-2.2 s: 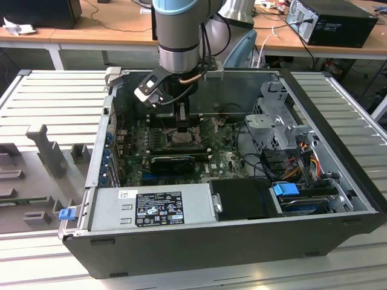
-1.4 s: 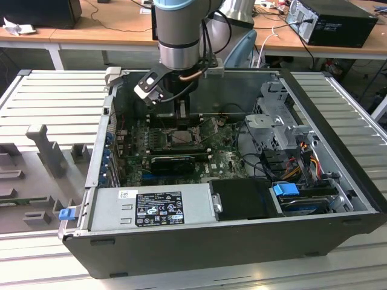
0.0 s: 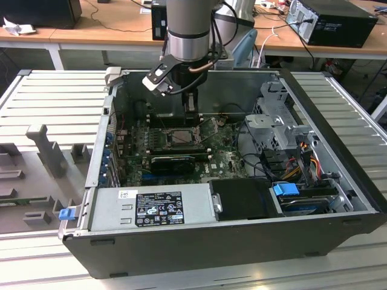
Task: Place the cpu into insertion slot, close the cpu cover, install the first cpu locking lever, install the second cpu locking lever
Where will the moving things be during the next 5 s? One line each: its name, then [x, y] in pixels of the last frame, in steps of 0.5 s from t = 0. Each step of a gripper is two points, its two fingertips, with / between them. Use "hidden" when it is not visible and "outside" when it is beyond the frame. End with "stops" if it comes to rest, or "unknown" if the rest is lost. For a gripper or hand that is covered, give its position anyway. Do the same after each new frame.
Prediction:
gripper: [189, 125]/[189, 125] [192, 122]/[192, 122] [197, 122]/[197, 122] [199, 120]/[199, 120] [206, 120]/[206, 120] [211, 120]/[211, 120] [215, 121]/[215, 120] [218, 121]/[218, 121] [225, 124]/[225, 124] [225, 126]/[224, 126] [222, 127]/[222, 126]

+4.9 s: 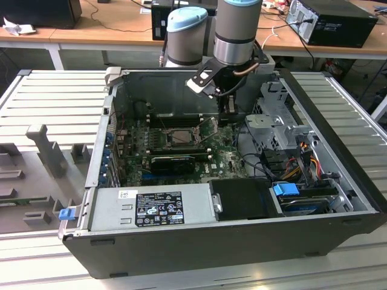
gripper: [222, 127]/[222, 126] [220, 127]/[220, 126] [220, 127]/[220, 126] [218, 127]/[218, 126] [217, 127]/[217, 127] [216, 127]/[216, 127] [215, 127]/[215, 127] [214, 127]/[214, 127] [213, 127]/[213, 127] [211, 127]/[211, 127] [209, 127]/[209, 127]

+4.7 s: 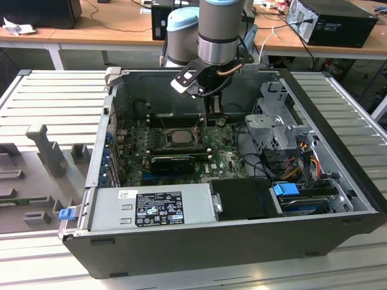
metal CPU cover frame: [201, 126] [200, 126] [199, 126] [199, 126] [198, 126] [198, 126] [197, 125] [189, 131] [182, 137] stops
gripper: [210, 127]/[210, 127] [209, 127]/[209, 127] [208, 127]/[208, 127] [207, 127]/[207, 127] [206, 127]/[206, 127] [205, 127]/[205, 127] [203, 127]/[203, 127] [201, 127]/[201, 127] [199, 127]/[199, 127] [197, 129]/[197, 129] [193, 132]/[193, 132]

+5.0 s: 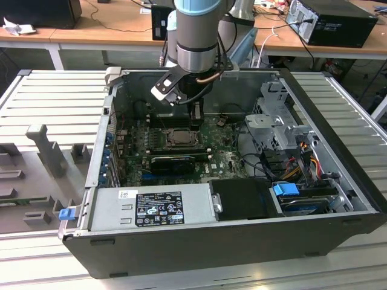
gripper: [193, 132]/[193, 132] [184, 133]/[184, 133] [181, 133]/[181, 133] [181, 132]/[181, 132] [181, 130]/[181, 130] [181, 129]/[181, 129] [181, 125]/[181, 125] [182, 119]/[182, 119] [182, 115]/[182, 115] stops

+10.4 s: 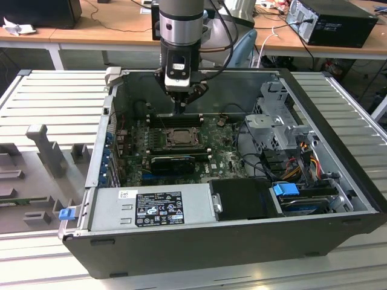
gripper: [180, 114]/[180, 114] [179, 114]/[179, 113] [179, 113]/[179, 113] [178, 113]/[178, 113] [178, 114]/[178, 113] [177, 114]/[177, 114] [177, 114]/[177, 114] [177, 114]/[176, 114] [173, 115]/[172, 115] [165, 119]/[165, 119] [161, 120]/[160, 120]

